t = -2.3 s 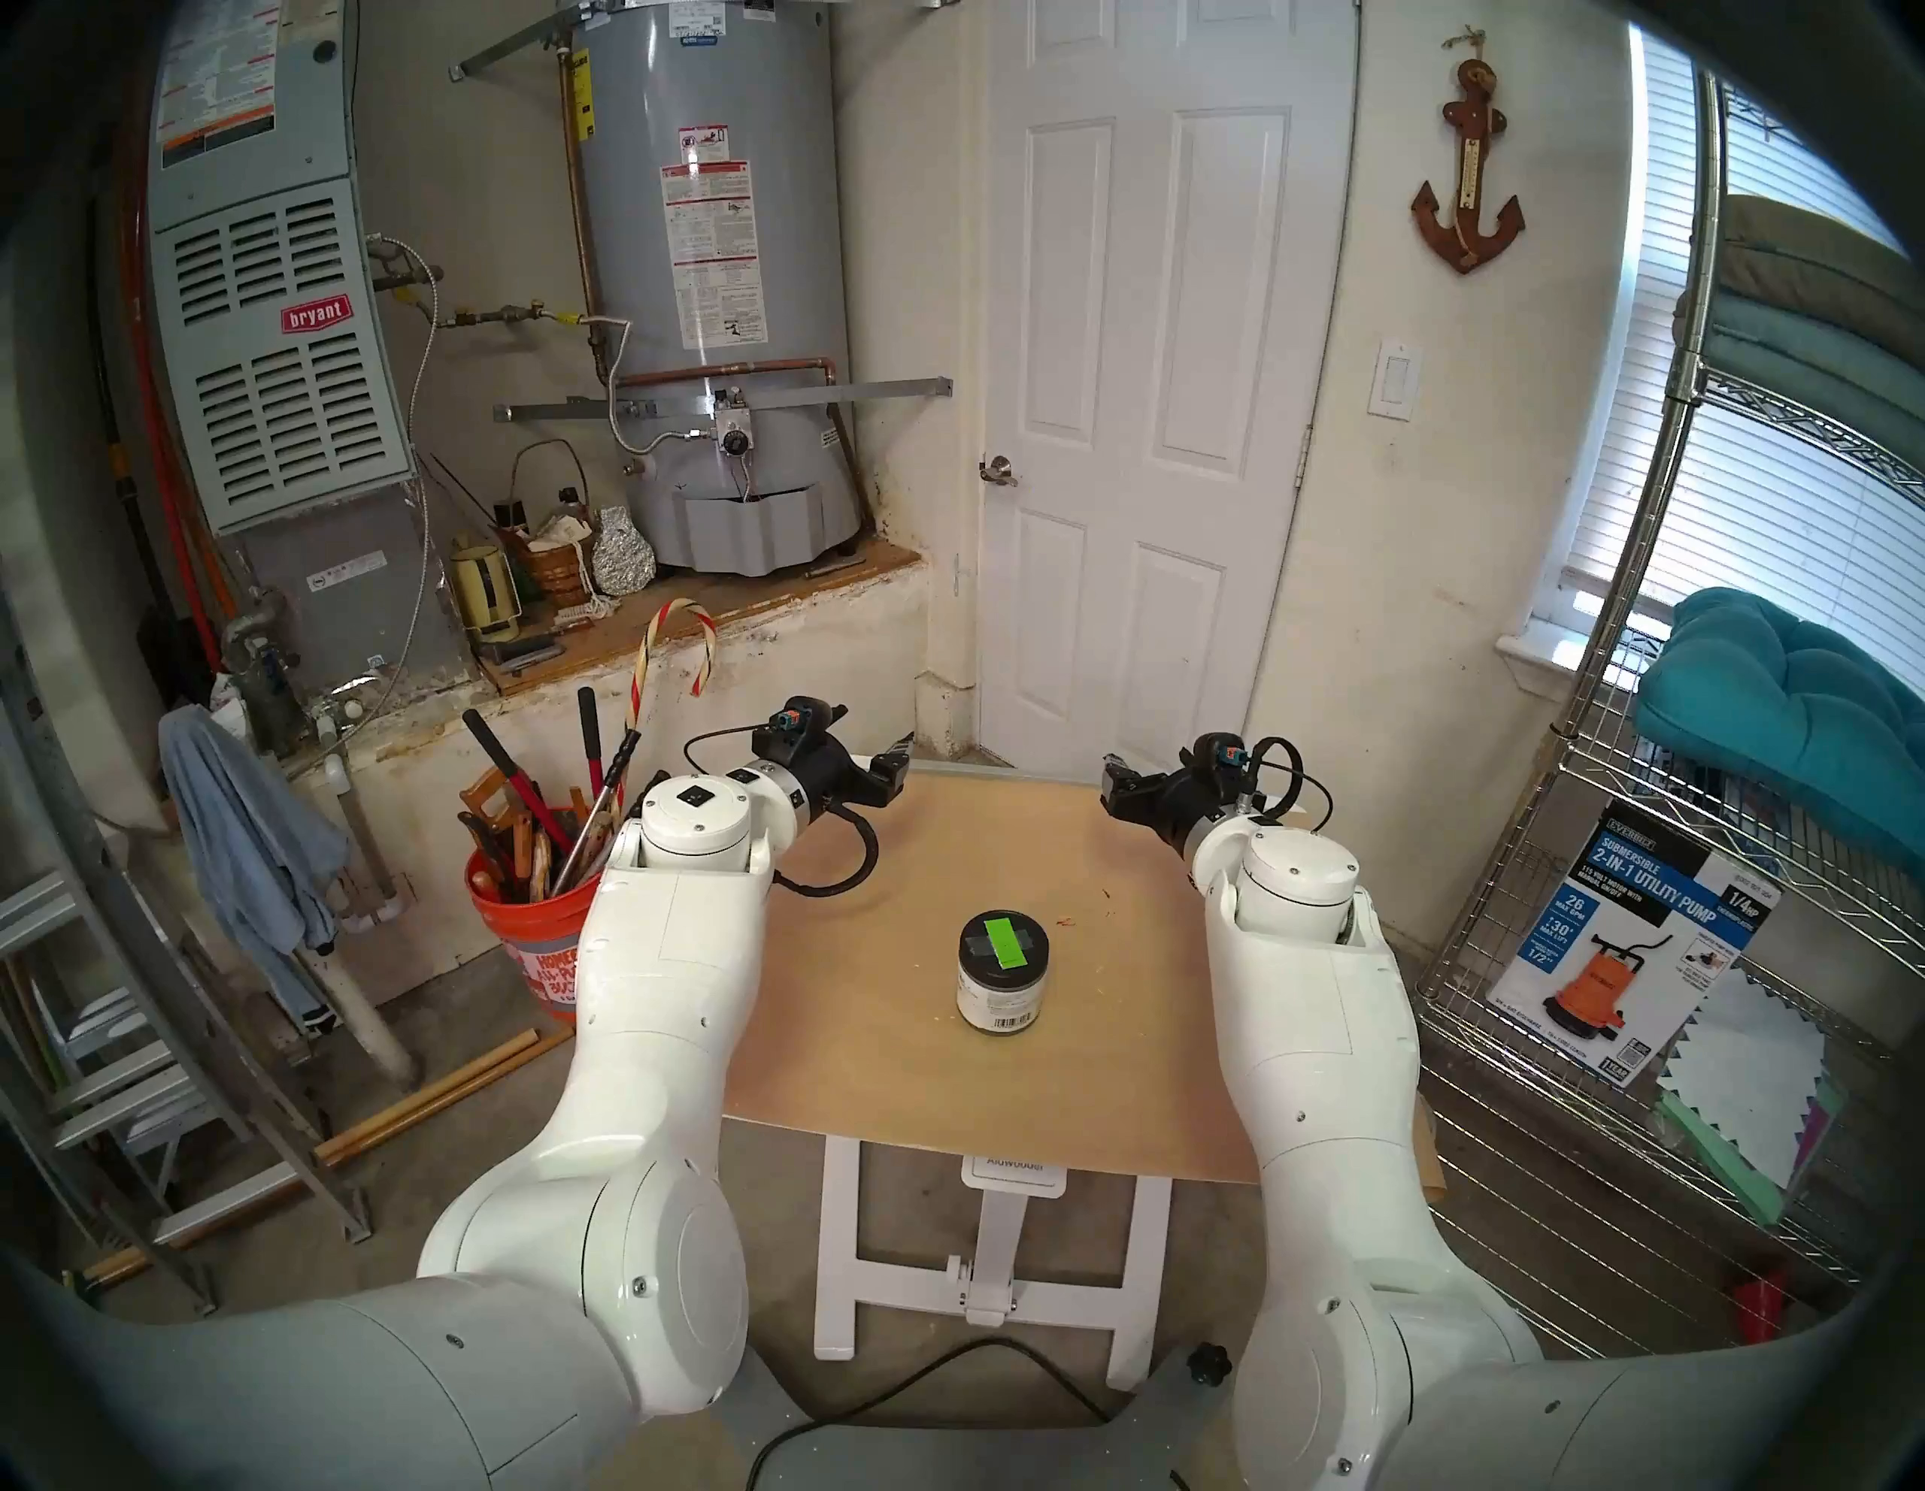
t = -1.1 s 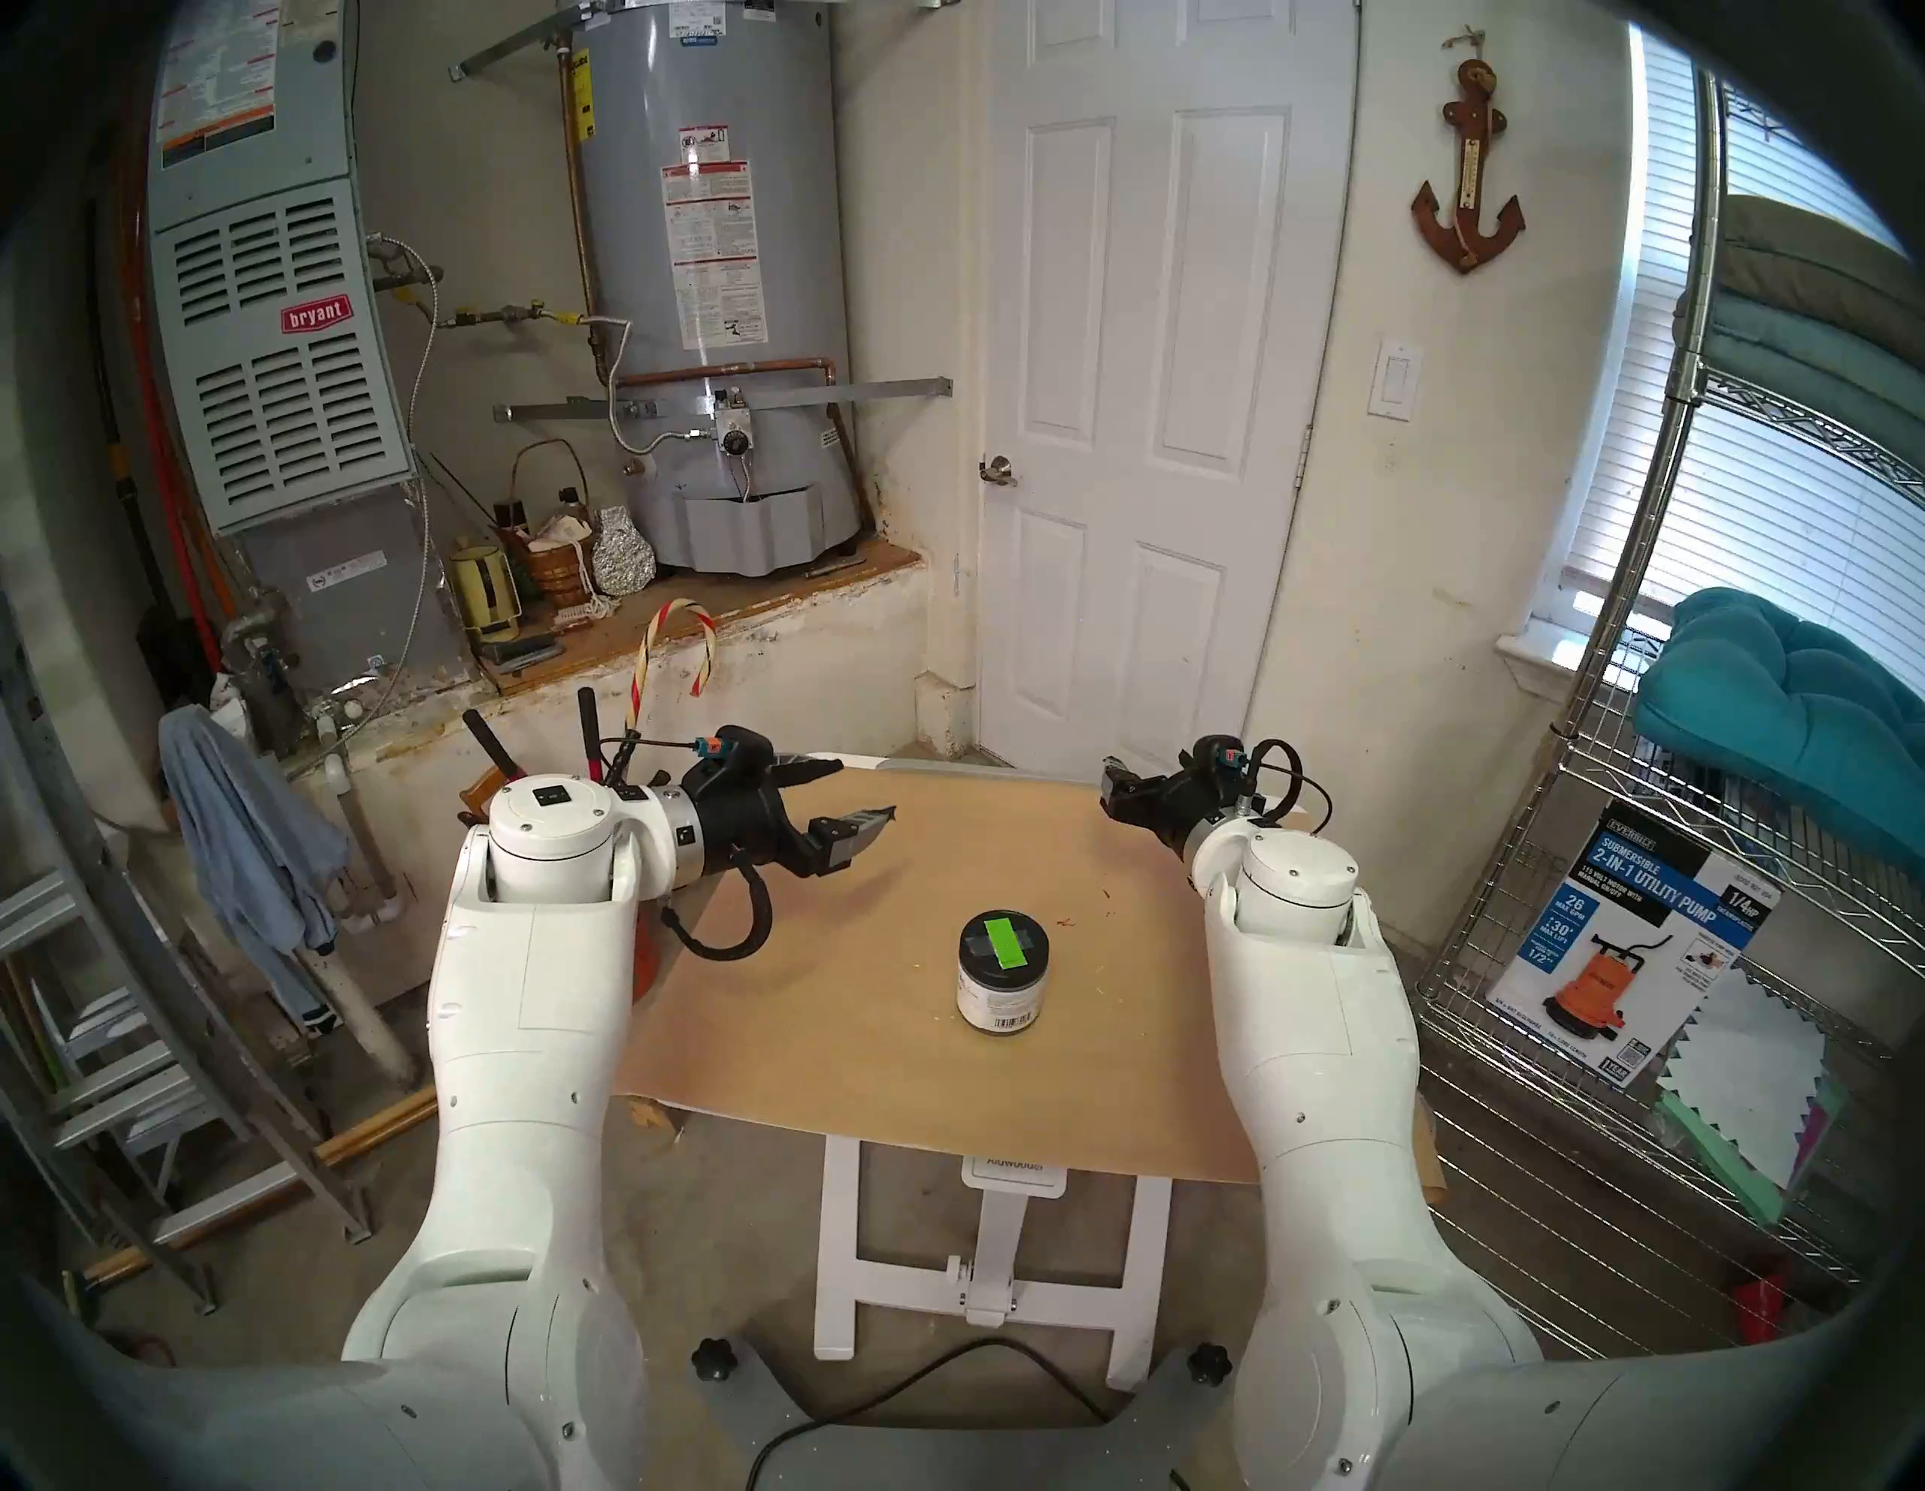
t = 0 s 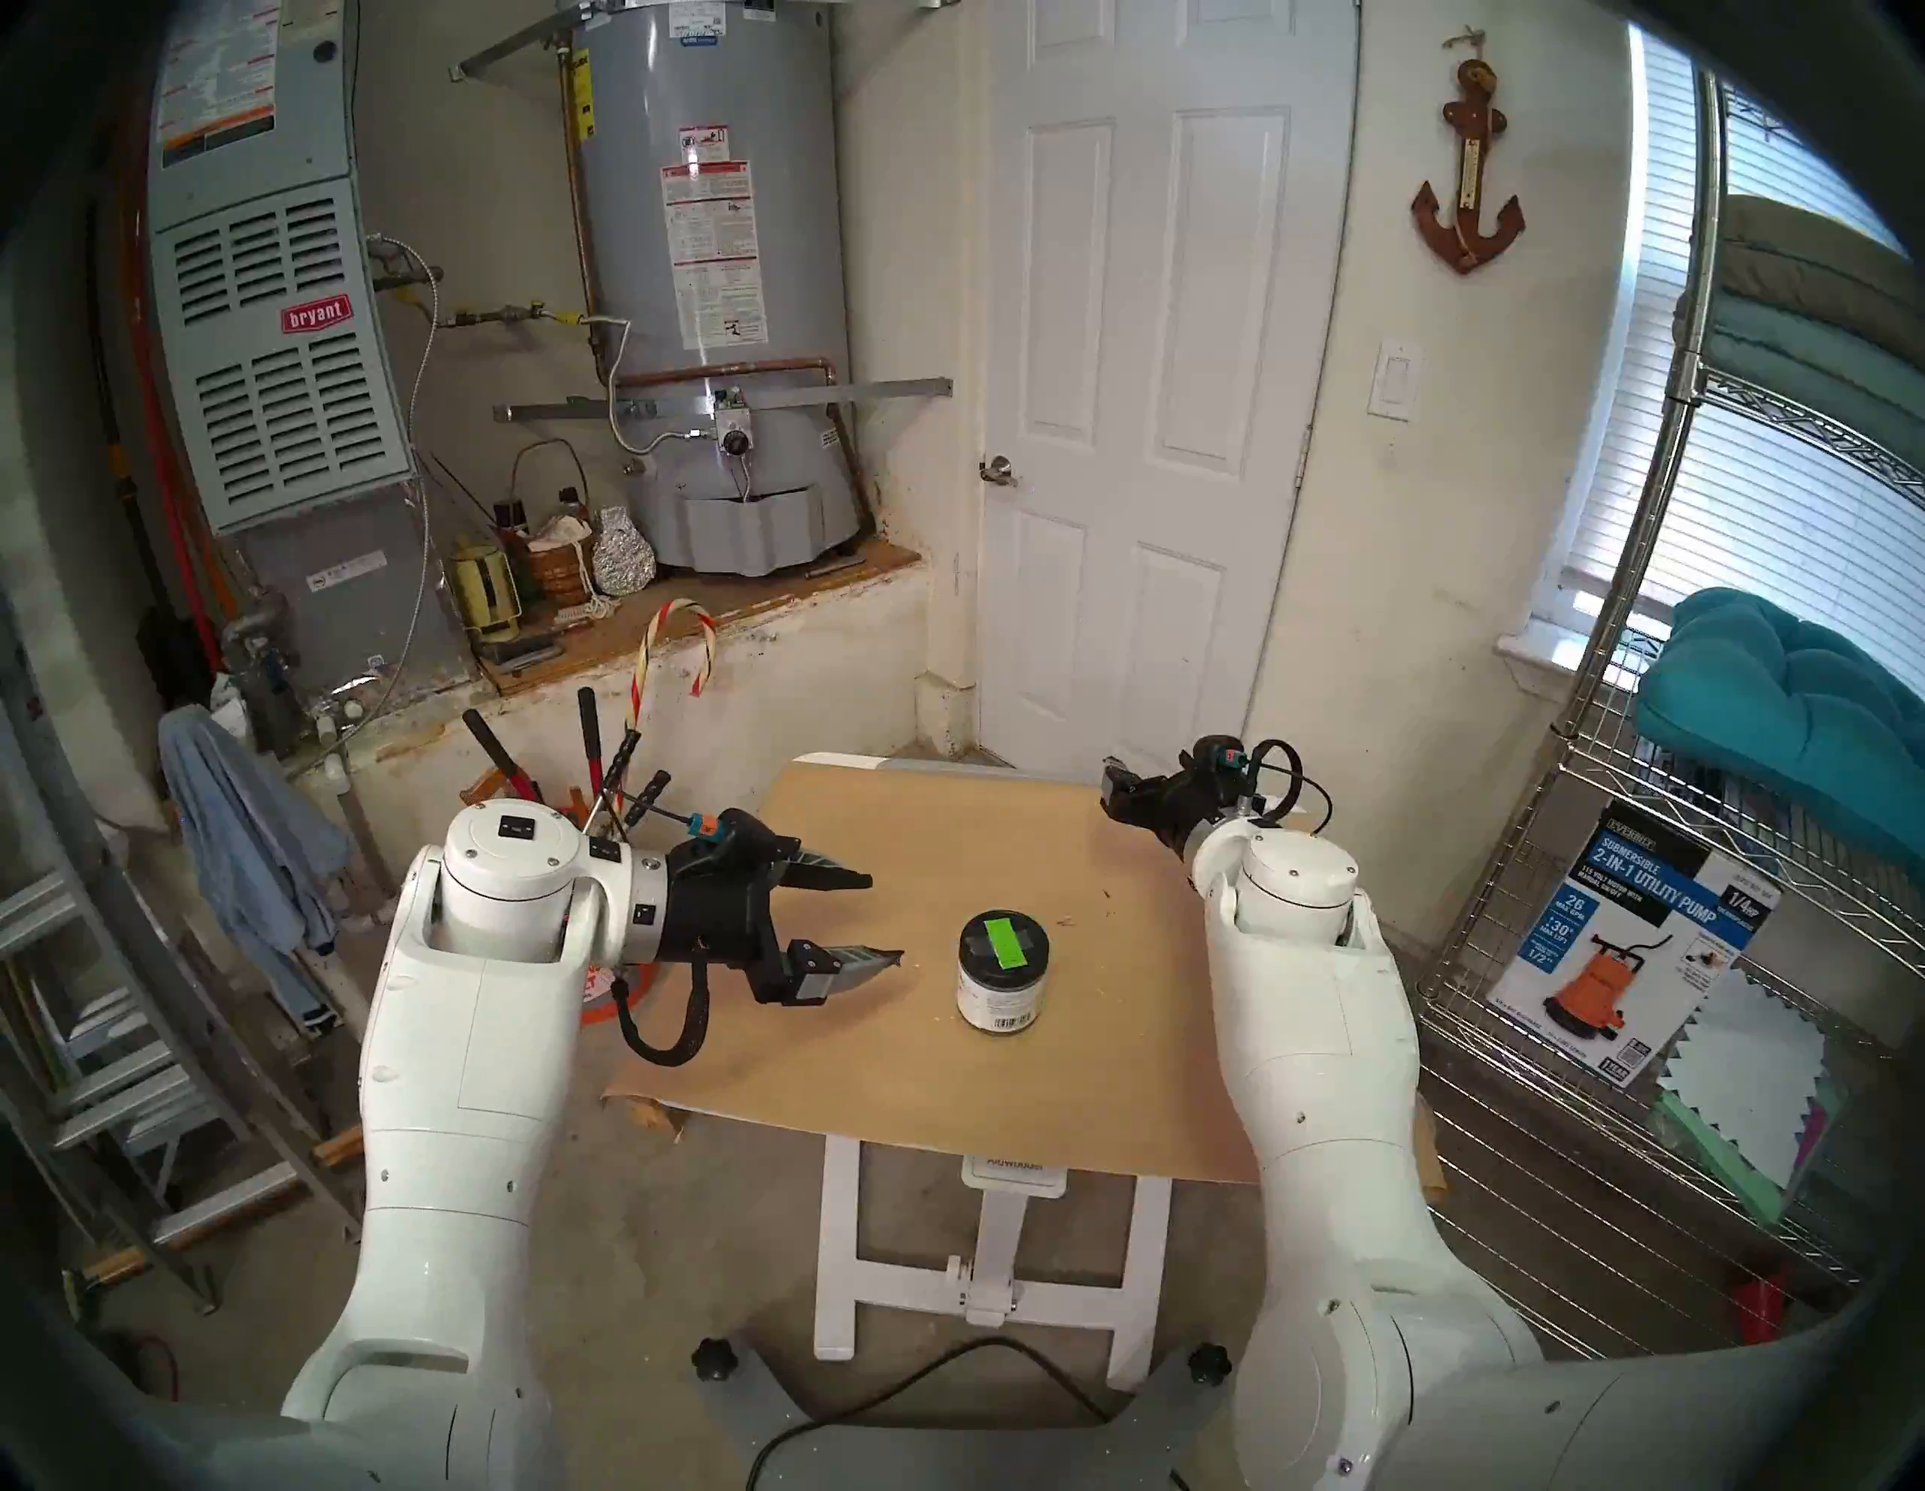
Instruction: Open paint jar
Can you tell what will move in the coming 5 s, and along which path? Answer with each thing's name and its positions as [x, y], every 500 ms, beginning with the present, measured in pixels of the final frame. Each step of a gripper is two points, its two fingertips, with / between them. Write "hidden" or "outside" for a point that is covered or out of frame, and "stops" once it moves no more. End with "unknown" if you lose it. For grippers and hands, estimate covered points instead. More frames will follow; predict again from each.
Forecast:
white paint jar with black lid: [1002, 971] [1002, 971] [1002, 971] [1003, 971] [1005, 971] [1005, 971] [1007, 964] [1004, 945] [999, 923] stops
robot's left gripper: [866, 890]/[895, 959] [903, 933]/[928, 1008] [936, 955]/[958, 1028] [961, 957]/[982, 1028] [990, 953]/[1010, 1022] [1006, 955]/[1025, 1023] [1014, 958]/[1031, 1026] [1012, 955]/[1025, 1004] [1007, 925]/[1021, 969] [1006, 923]/[1015, 965] [1002, 915]/[1012, 956]

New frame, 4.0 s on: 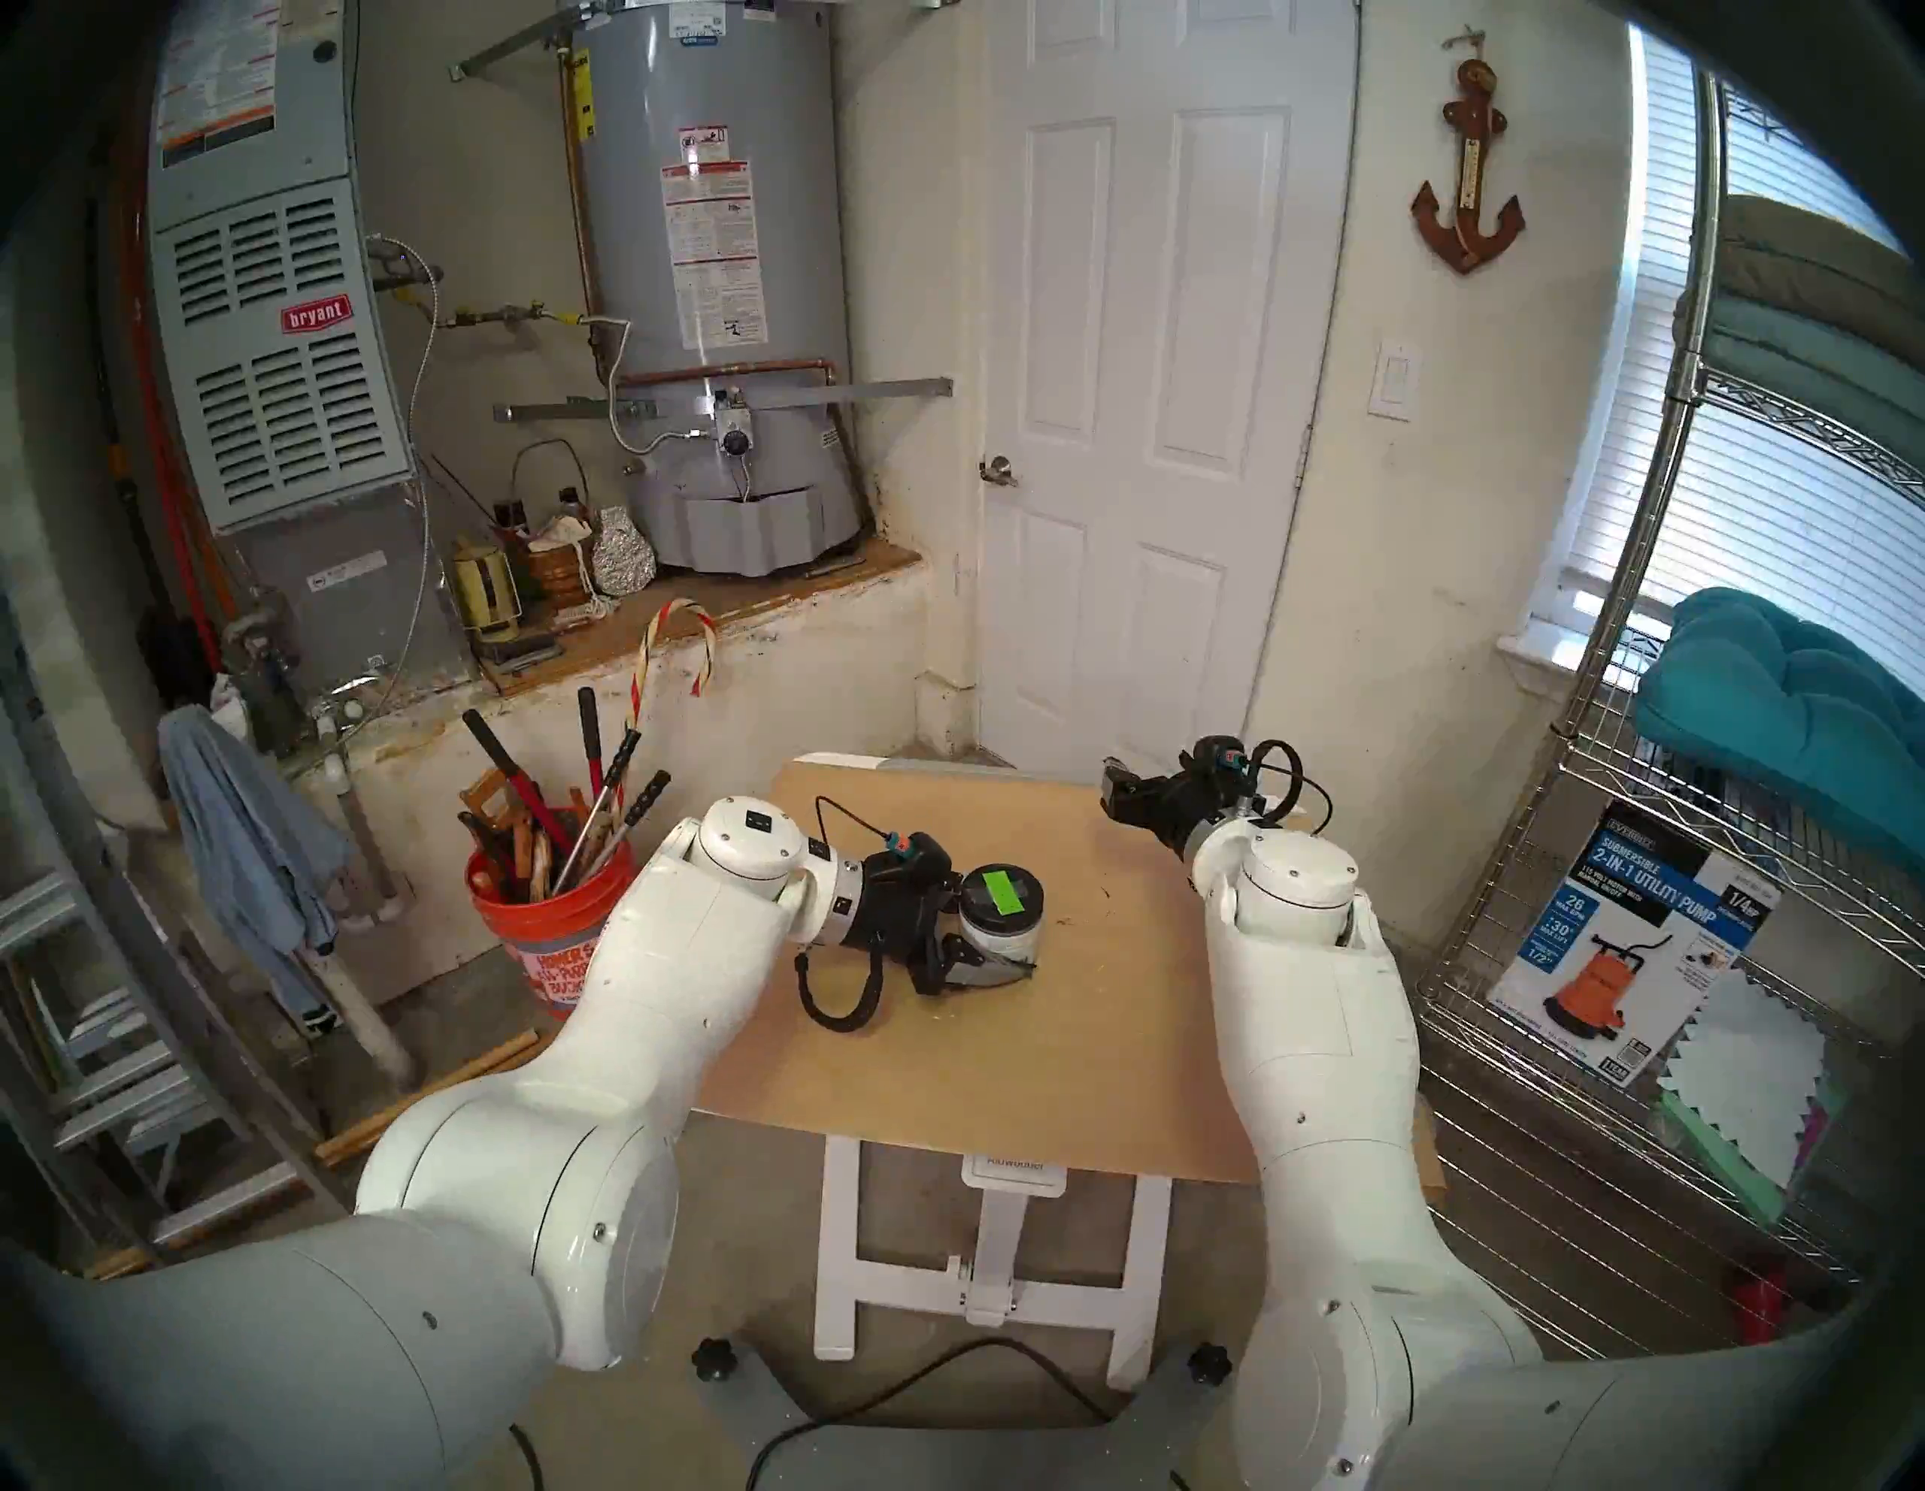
robot's right gripper: [1181, 762]/[1111, 762] [1181, 762]/[1111, 762] [1181, 762]/[1111, 762] [1181, 762]/[1111, 762] [1181, 762]/[1111, 762] [1181, 762]/[1111, 762] [1181, 762]/[1111, 762] [1181, 762]/[1111, 762] [1167, 765]/[1100, 774] [1136, 765]/[1081, 788] [1101, 797]/[1056, 840]

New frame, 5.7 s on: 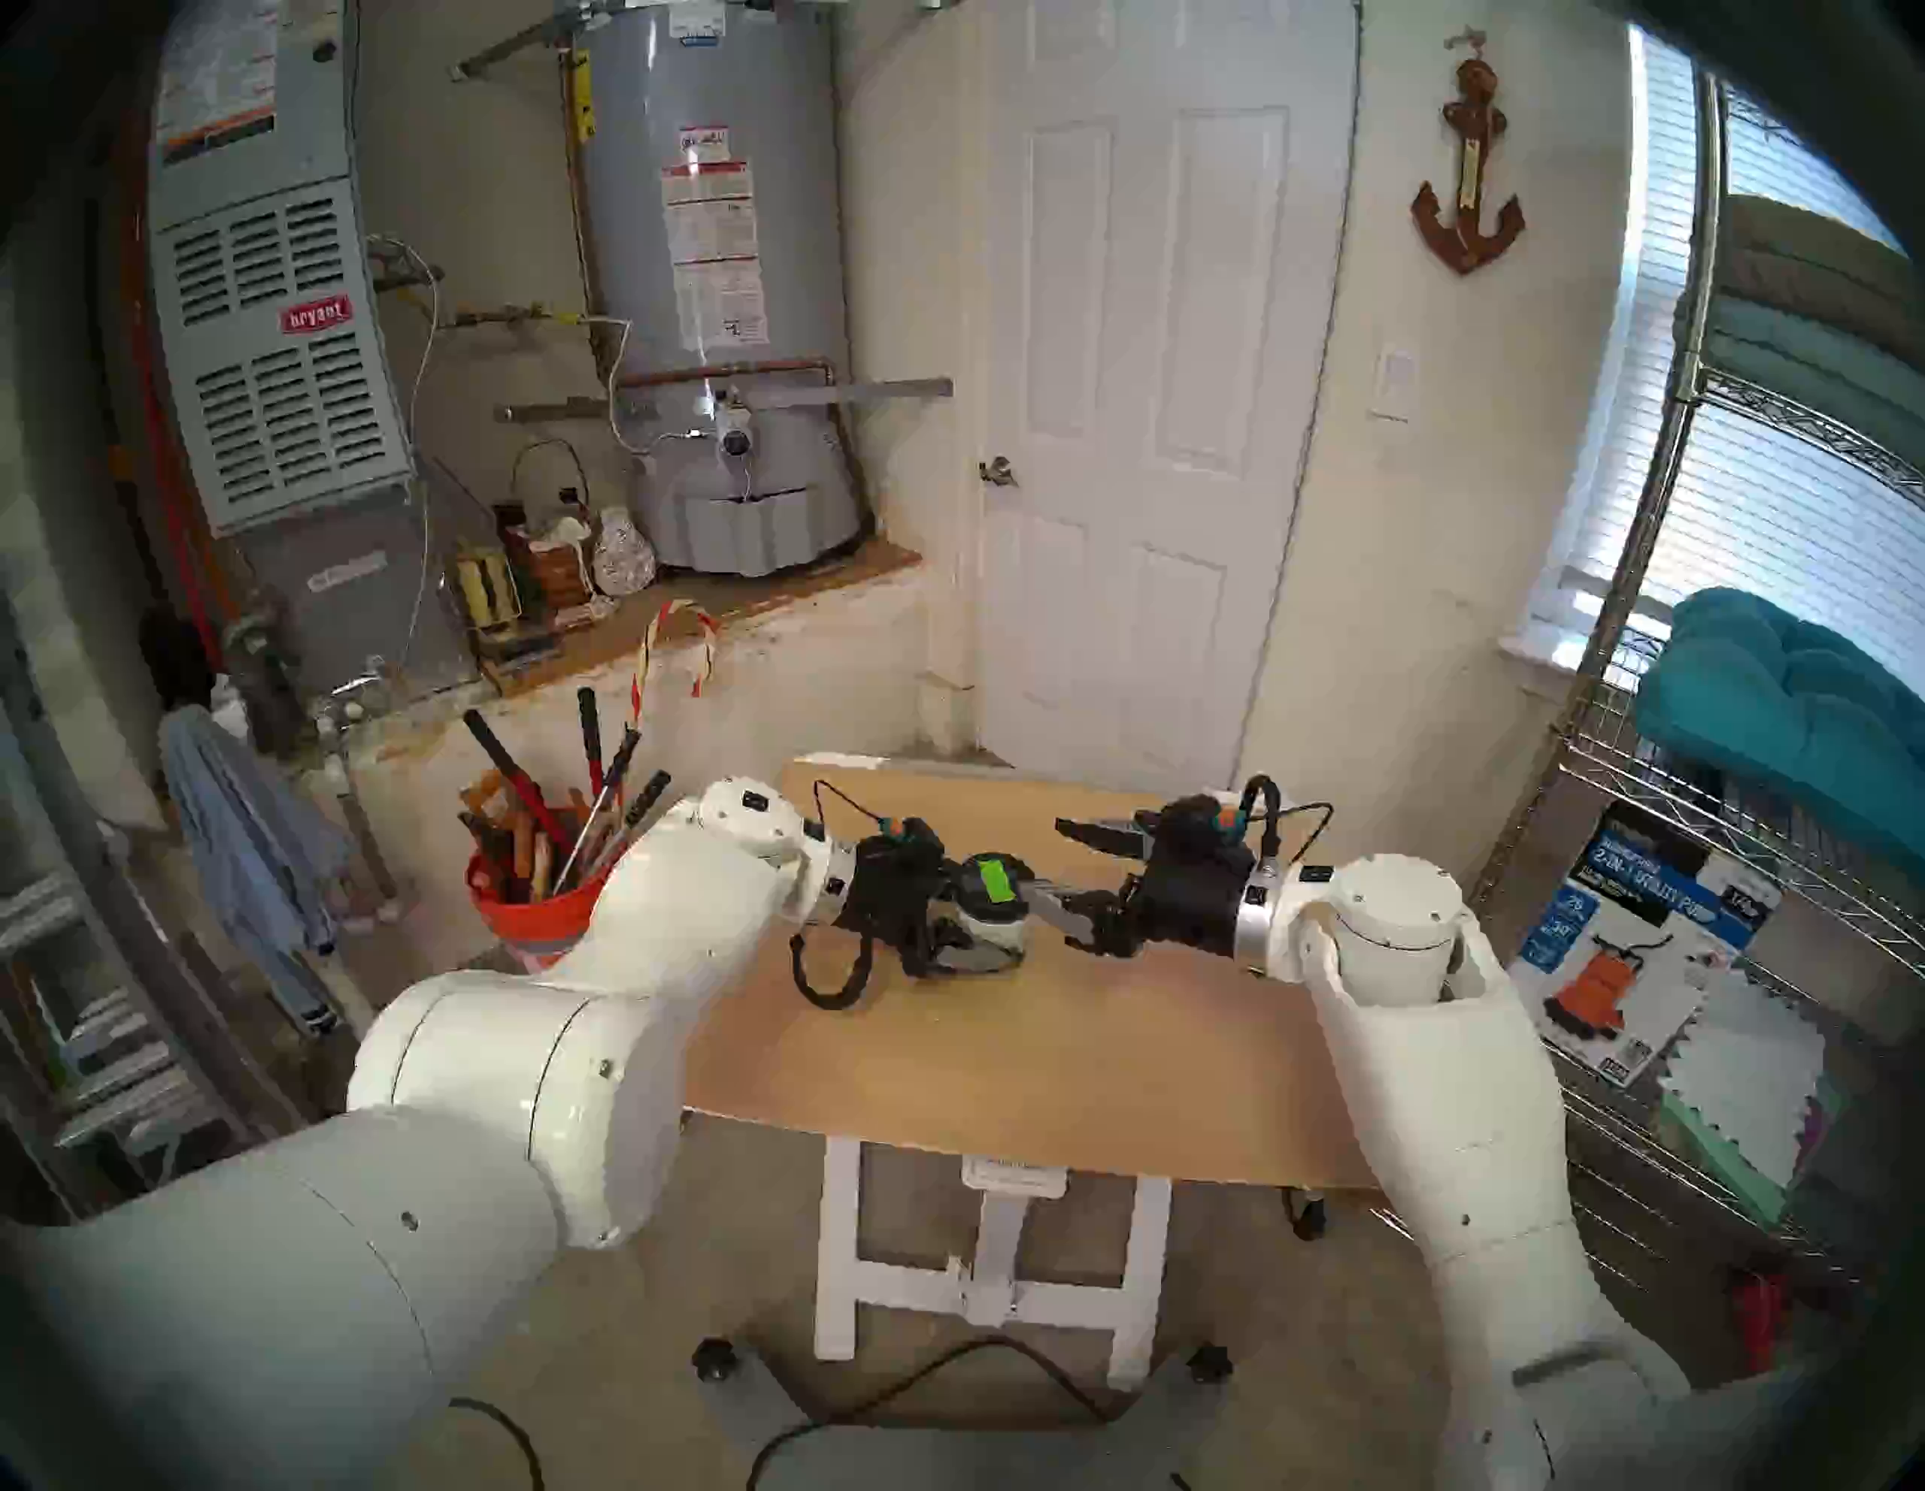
robot's right gripper: [1063, 833]/[1018, 883] [1034, 844]/[987, 895] [1019, 856]/[971, 908] [1011, 855]/[961, 904] stops

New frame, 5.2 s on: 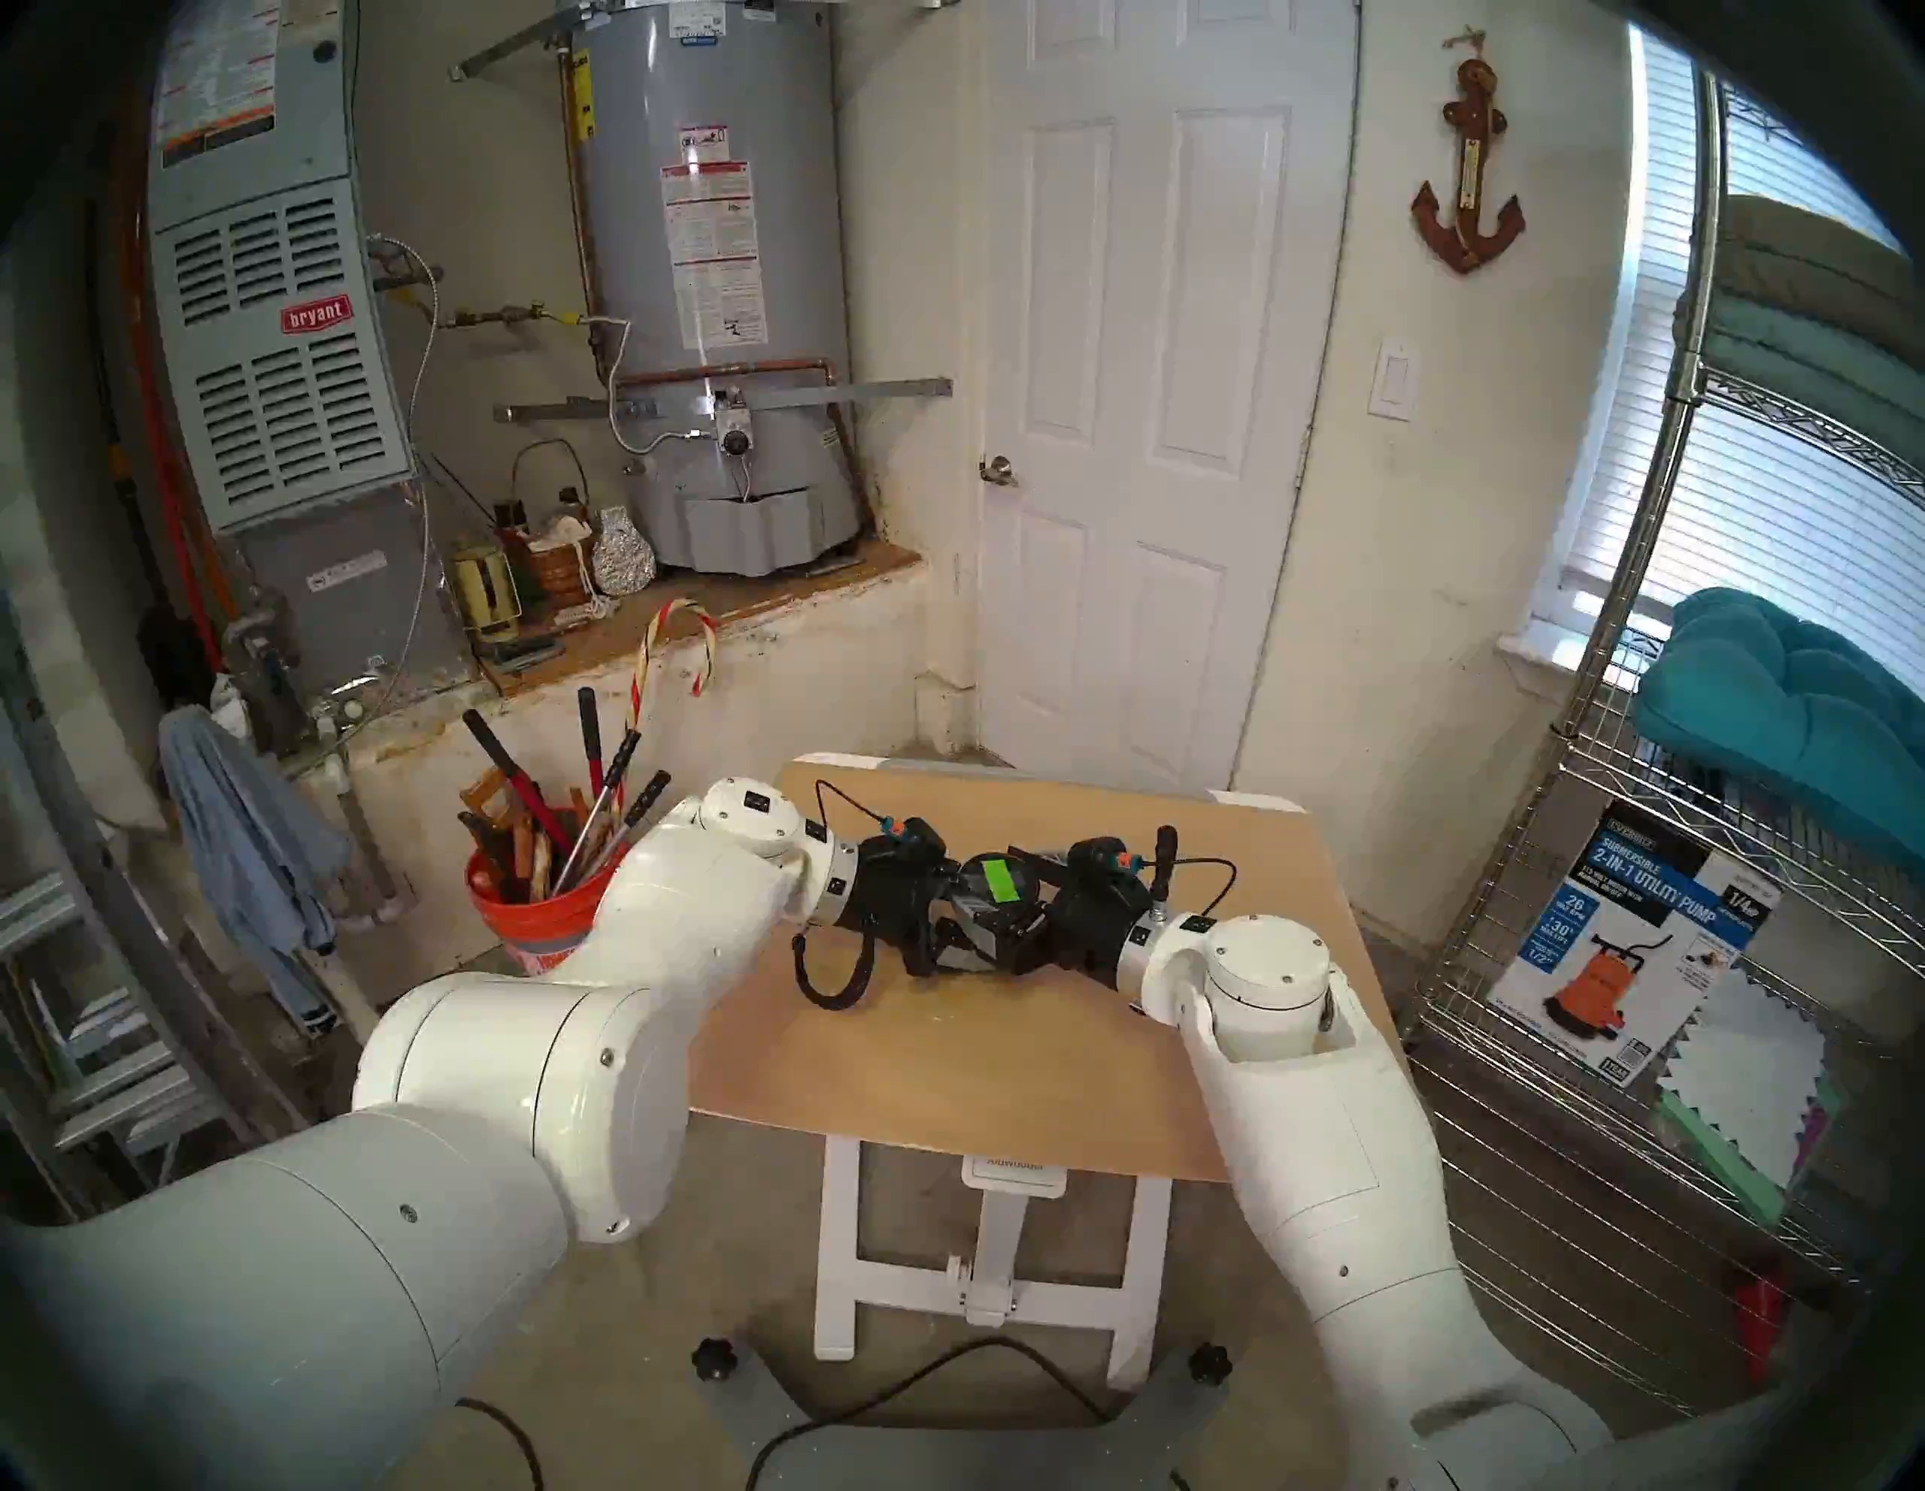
robot's right gripper: [1012, 861]/[952, 897] [1004, 867]/[962, 893] [999, 868]/[967, 893] [991, 864]/[965, 893] [988, 865]/[970, 897] [982, 870]/[971, 903] [977, 871]/[971, 905] [974, 873]/[970, 907] [970, 874]/[969, 910] [969, 873]/[969, 913] [963, 857]/[959, 916]

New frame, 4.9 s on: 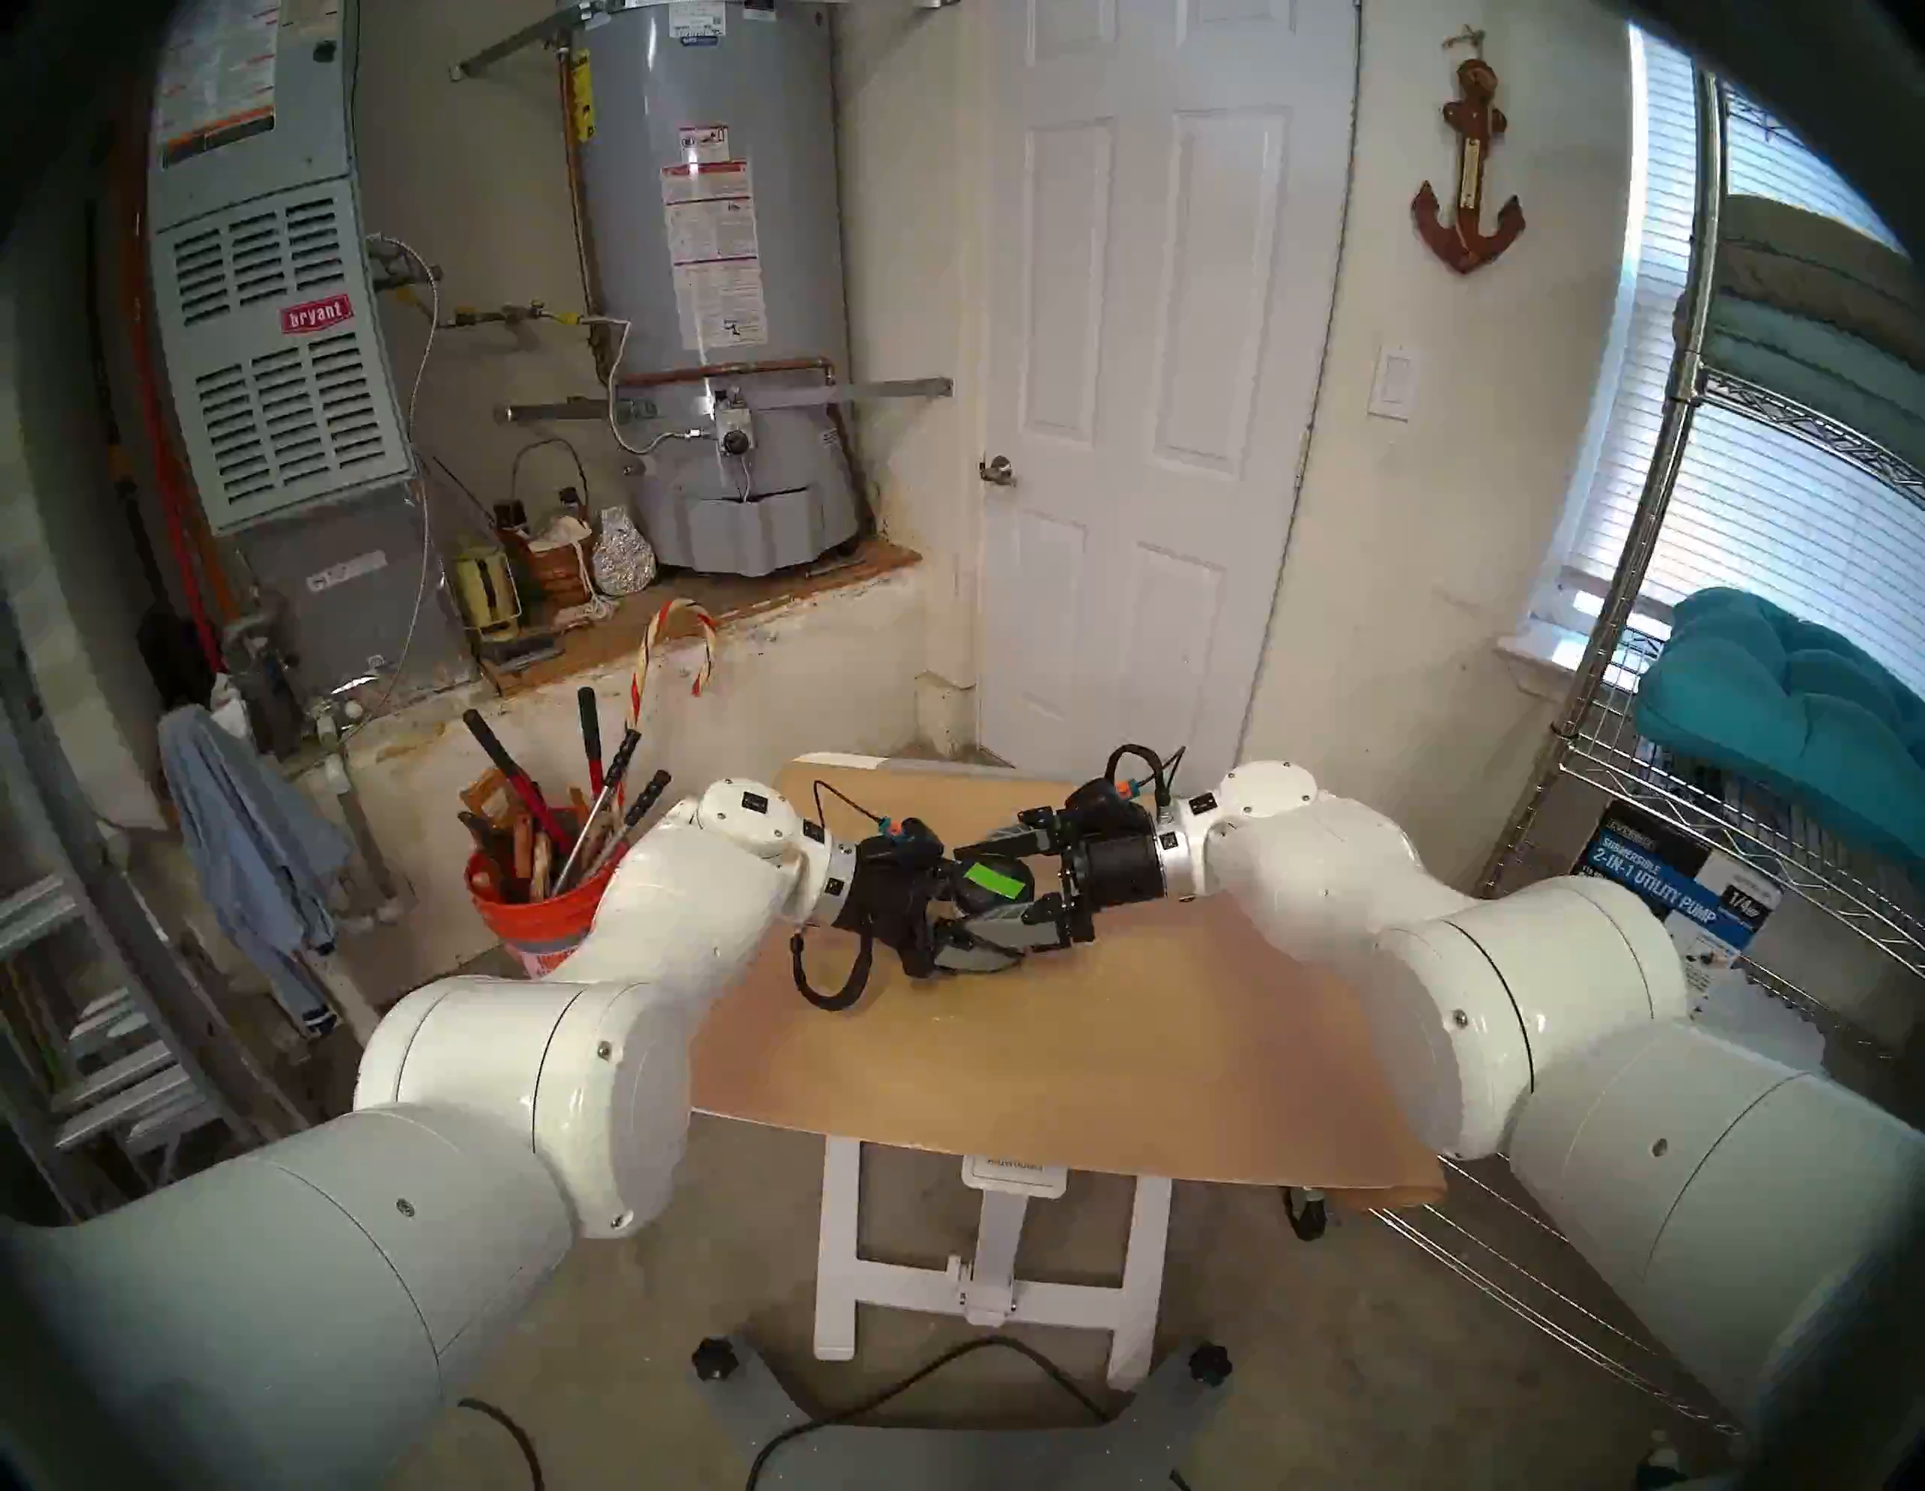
robot's right gripper: [963, 861]/[961, 923] [984, 831]/[971, 882] [1003, 807]/[970, 841] [1020, 787]/[987, 819] [1055, 794]/[1025, 829] [1076, 819]/[1051, 859] [1082, 827]/[1059, 868] [1060, 824]/[1037, 866] [1050, 789]/[1023, 829] [1066, 704]/[1030, 738] [1102, 658]/[1054, 685]

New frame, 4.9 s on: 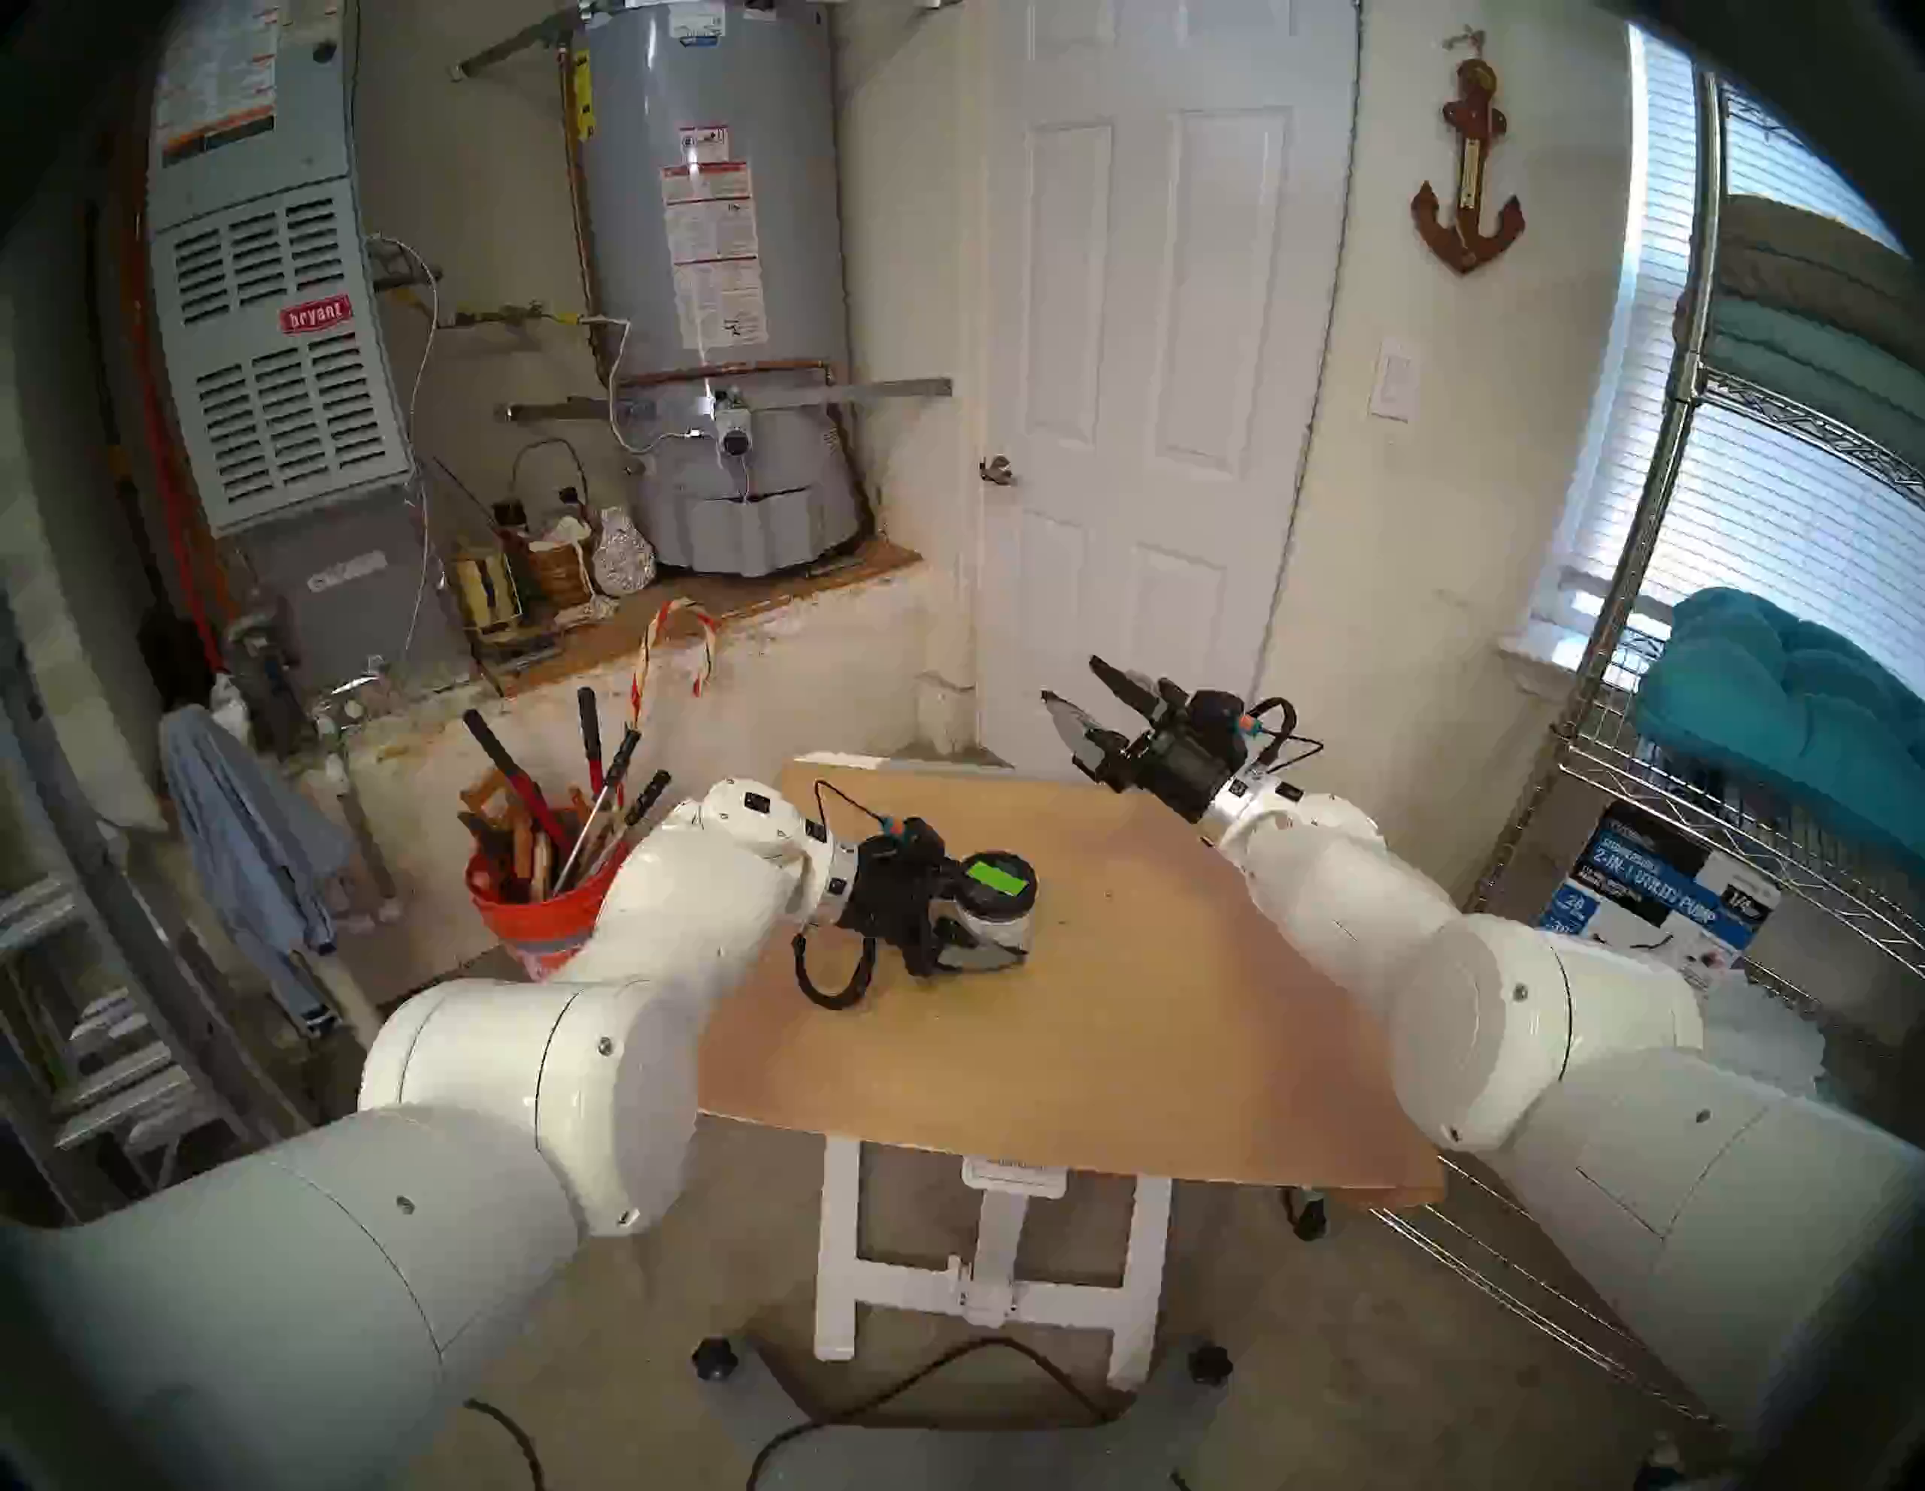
robot's right gripper: [1093, 667]/[1047, 696] [1144, 587]/[1086, 607] [1191, 495]/[1127, 517] [1202, 566]/[1144, 597] [1189, 709]/[1143, 750] [1166, 785]/[1131, 837] [1104, 789]/[1081, 852] [1066, 815]/[1057, 881] [1045, 842]/[1036, 901] [1017, 869]/[1006, 923] [1022, 874]/[1007, 927]

